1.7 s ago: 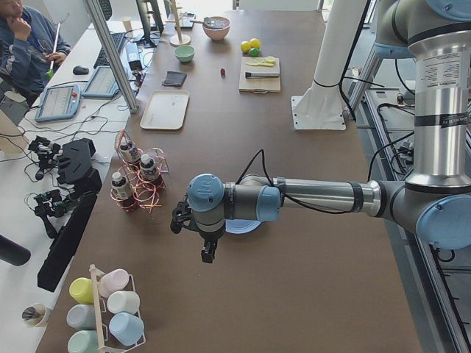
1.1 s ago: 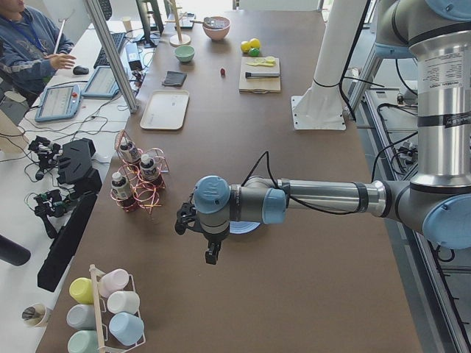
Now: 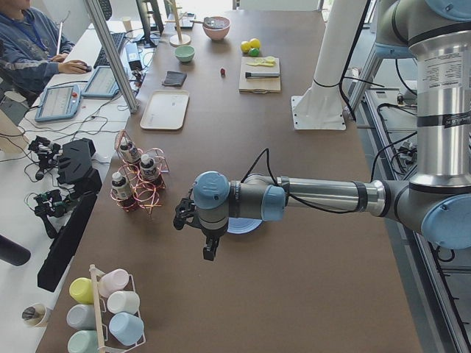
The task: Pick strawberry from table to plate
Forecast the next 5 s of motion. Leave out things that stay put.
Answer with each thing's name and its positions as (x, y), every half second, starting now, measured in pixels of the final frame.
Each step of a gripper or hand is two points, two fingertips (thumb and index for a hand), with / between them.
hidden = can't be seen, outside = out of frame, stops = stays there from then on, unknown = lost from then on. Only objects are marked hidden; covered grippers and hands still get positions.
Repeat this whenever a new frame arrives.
blue plate: (239, 209) (239, 209) (239, 209) (239, 209) (239, 209) (239, 209) (239, 209) (239, 209) (231, 191) (222, 172) (223, 145)
hand on the left: (81, 64)/(88, 67) (80, 64)/(87, 67) (80, 61)/(87, 63) (80, 55)/(88, 57) (80, 50)/(89, 51) (85, 46)/(94, 47) (90, 42)/(99, 43) (95, 38)/(104, 39) (89, 51)/(96, 53) (81, 65)/(88, 68) (53, 45)/(61, 46)
robot's left gripper: (212, 254)/(220, 228) (206, 249)/(215, 224) (200, 246)/(210, 221) (193, 234)/(203, 209) (195, 243)/(206, 220) (209, 247)/(218, 225) (220, 246)/(229, 226) (225, 241)/(231, 227) (229, 225)/(230, 224) (214, 194)/(215, 192) (204, 151)/(204, 150)

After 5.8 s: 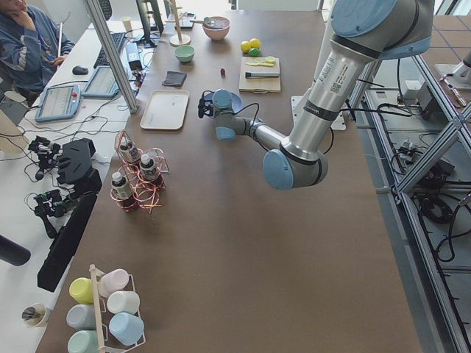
small red strawberry: (222, 72) (222, 72) (222, 72) (222, 72) (222, 72) (222, 72) (222, 72) (222, 72) (222, 72) (222, 75) (220, 86)
hand on the left: (9, 14)/(18, 11) (7, 14)/(15, 11) (5, 13)/(13, 10) (5, 14)/(13, 11) (7, 16)/(15, 13) (32, 31)/(40, 31) (56, 47)/(64, 49) (81, 63)/(88, 66) stops
robot's left gripper: (218, 122)/(219, 121) (219, 124)/(219, 123) (212, 132)/(215, 117) (200, 150)/(205, 131) (186, 191)/(196, 170) (181, 240)/(192, 215) (190, 275)/(198, 248) (192, 274)/(199, 248) stops
robot's right gripper: (229, 8)/(226, 2) (229, 8)/(226, 2) (224, 12)/(220, 6) (214, 32)/(214, 25) (212, 53)/(213, 45) (210, 61)/(212, 53) (214, 68)/(215, 60) (216, 72)/(217, 64) (218, 73)/(218, 69) (216, 73)/(217, 70) (214, 85)/(216, 83)

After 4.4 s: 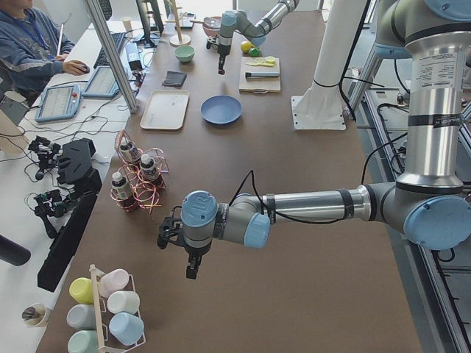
small red strawberry: (222, 72) (220, 83) (219, 93) (220, 102) (220, 111) stops
robot's left gripper: (193, 272)/(200, 246) (194, 273)/(201, 246) (197, 270)/(203, 243) (198, 270)/(204, 243) (197, 269)/(204, 243) (198, 270)/(204, 243) (200, 271)/(205, 244) (207, 264)/(209, 238) (208, 263)/(210, 236) stops
robot's right gripper: (217, 73)/(218, 70) (214, 80)/(216, 78) (213, 100)/(215, 97) (214, 108)/(217, 105) (215, 110)/(217, 108) (214, 110)/(217, 105) (201, 89)/(206, 81) (199, 63)/(202, 55) (208, 34)/(207, 26) (220, 11)/(217, 4) (229, 4)/outside

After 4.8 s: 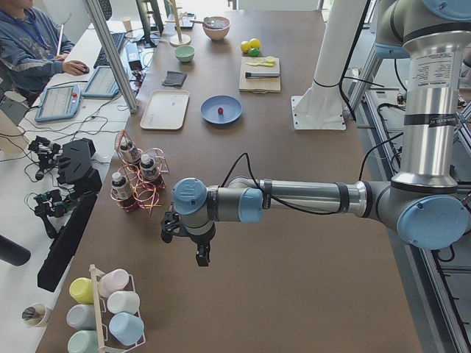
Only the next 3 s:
robot's right gripper: (226, 5)/outside (230, 5)/outside (231, 5)/outside (231, 6)/outside (233, 6)/(231, 0) stops

